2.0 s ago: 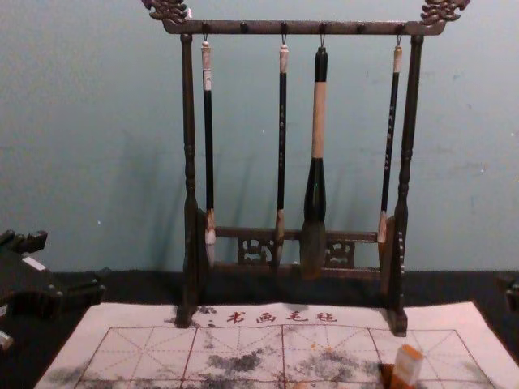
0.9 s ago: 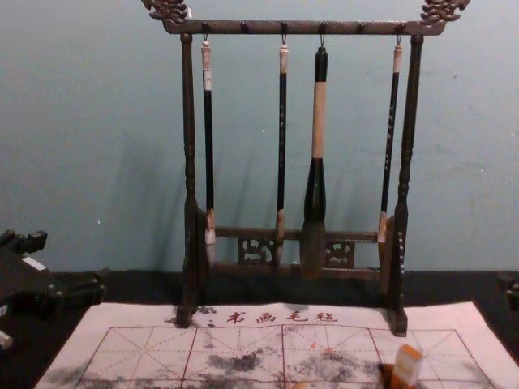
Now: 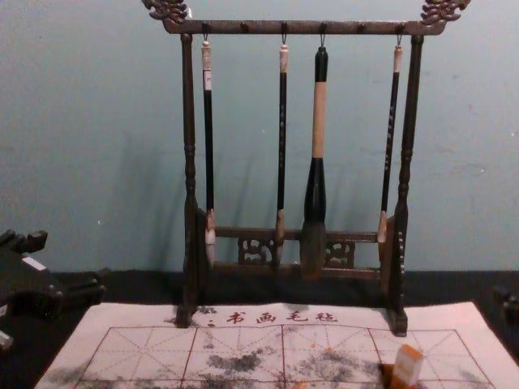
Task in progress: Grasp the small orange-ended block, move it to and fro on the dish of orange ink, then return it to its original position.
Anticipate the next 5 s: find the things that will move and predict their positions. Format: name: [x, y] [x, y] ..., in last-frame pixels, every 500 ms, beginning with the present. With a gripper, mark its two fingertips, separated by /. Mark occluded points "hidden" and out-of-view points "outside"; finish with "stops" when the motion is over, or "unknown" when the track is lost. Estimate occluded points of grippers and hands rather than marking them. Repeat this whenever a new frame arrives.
small orange-ended block: [405, 374] [405, 374] [405, 374] [405, 374] [405, 374] [405, 374] [405, 373] [405, 365] [404, 354] [403, 343] [355, 346]
robot's right gripper: [498, 295]/outside [473, 381]/outside outside/[469, 351] [376, 372]/[432, 335] [365, 378]/[420, 342] [364, 378]/[419, 341] [369, 373]/[411, 345] [385, 364]/[401, 354] [391, 362]/[398, 357] [393, 313]/[400, 309] [342, 265]/[348, 261]

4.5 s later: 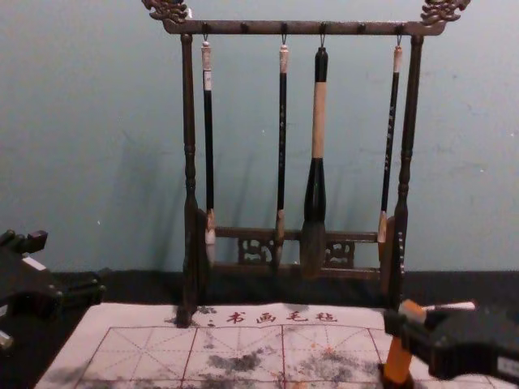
small orange-ended block: [403, 343] [355, 346] [306, 350] [288, 356] [289, 363] [291, 368] [297, 371] [302, 378] [294, 387] [276, 387] [282, 381]
robot's right gripper: [393, 313]/[400, 309] [342, 265]/[348, 261] [278, 308]/[283, 303] [270, 346]/[275, 340] [272, 351]/[277, 345] [275, 349]/[281, 344] [281, 353]/[286, 347] [286, 360]/[291, 354] [278, 377]/[283, 370] [252, 383]/[257, 376] [244, 369]/[250, 363]

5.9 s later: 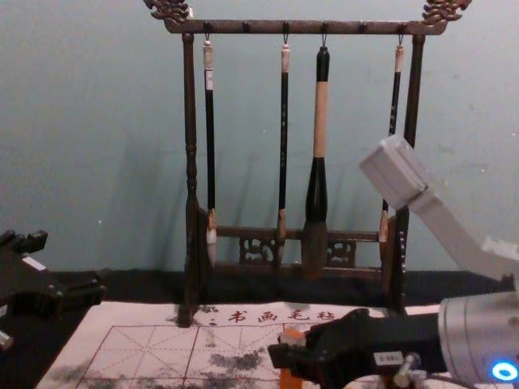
small orange-ended block: [292, 370] [304, 376] [316, 382] [295, 385] [274, 387] [267, 383] [278, 374] [298, 375] [313, 385] [299, 387] [274, 387]
robot's right gripper: [279, 354]/[284, 349] [295, 360]/[300, 354] [301, 366]/[306, 360] [286, 379]/[292, 372] [256, 383]/[262, 376] [245, 367]/[251, 361] [264, 351]/[270, 346] [288, 354]/[293, 349] [301, 365]/[306, 359] [283, 383]/[289, 377] [252, 382]/[258, 376]

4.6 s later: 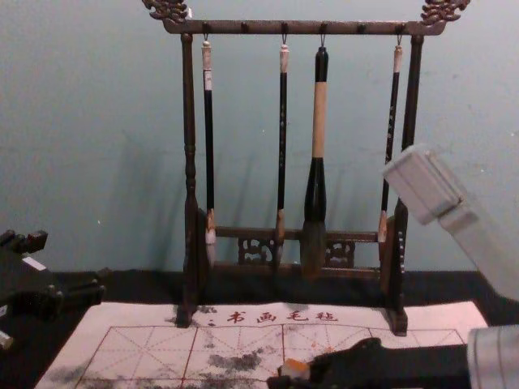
small orange-ended block: [294, 387] [268, 387] [272, 379] [288, 373] [294, 365] [321, 316] [378, 307] [412, 335] [411, 346] [405, 353] [397, 361]
robot's right gripper: [276, 383]/[282, 377] [250, 379]/[256, 373] [252, 360]/[258, 354] [274, 353]/[279, 347] [282, 356]/[288, 350] [301, 281]/[307, 276] [373, 279]/[380, 274] [402, 312]/[409, 308] [399, 323]/[406, 320] [391, 332]/[398, 328] [382, 343]/[389, 338]

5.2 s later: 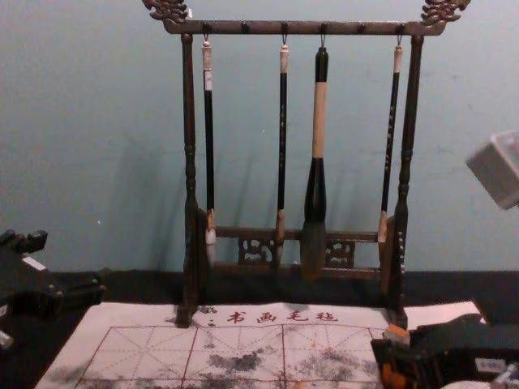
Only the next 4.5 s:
small orange-ended block: [393, 364] [392, 367] [391, 369] [395, 373] stops
robot's right gripper: [381, 345]/[387, 341] [381, 350]/[387, 346] [381, 351]/[388, 345] [366, 358]/[395, 336] [356, 367]/[406, 330] [351, 298]/[404, 264] [421, 276]/[483, 245] [434, 315]/[497, 282] [433, 312]/[496, 280] [433, 311]/[496, 278]

